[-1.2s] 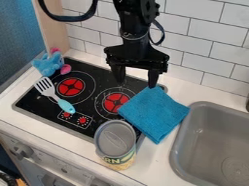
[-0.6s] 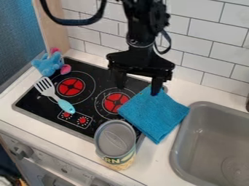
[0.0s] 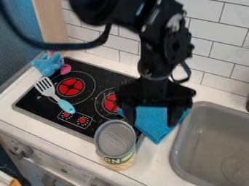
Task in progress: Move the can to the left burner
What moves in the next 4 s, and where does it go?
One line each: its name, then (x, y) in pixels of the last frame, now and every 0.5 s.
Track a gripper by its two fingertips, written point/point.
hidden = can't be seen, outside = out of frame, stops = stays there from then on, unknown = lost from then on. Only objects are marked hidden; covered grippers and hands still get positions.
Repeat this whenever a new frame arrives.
corn can: (116, 145) (116, 145) (116, 145) (115, 142) (110, 127) (106, 112) (102, 97) (93, 86) (85, 75)
black robot gripper: (131, 125)/(172, 127) (125, 156)/(168, 159) (108, 185)/(151, 185) (100, 174)/(138, 174) (96, 154)/(131, 152) (91, 134)/(125, 131) (87, 114)/(118, 109) (82, 102)/(110, 96) (76, 90)/(103, 82)

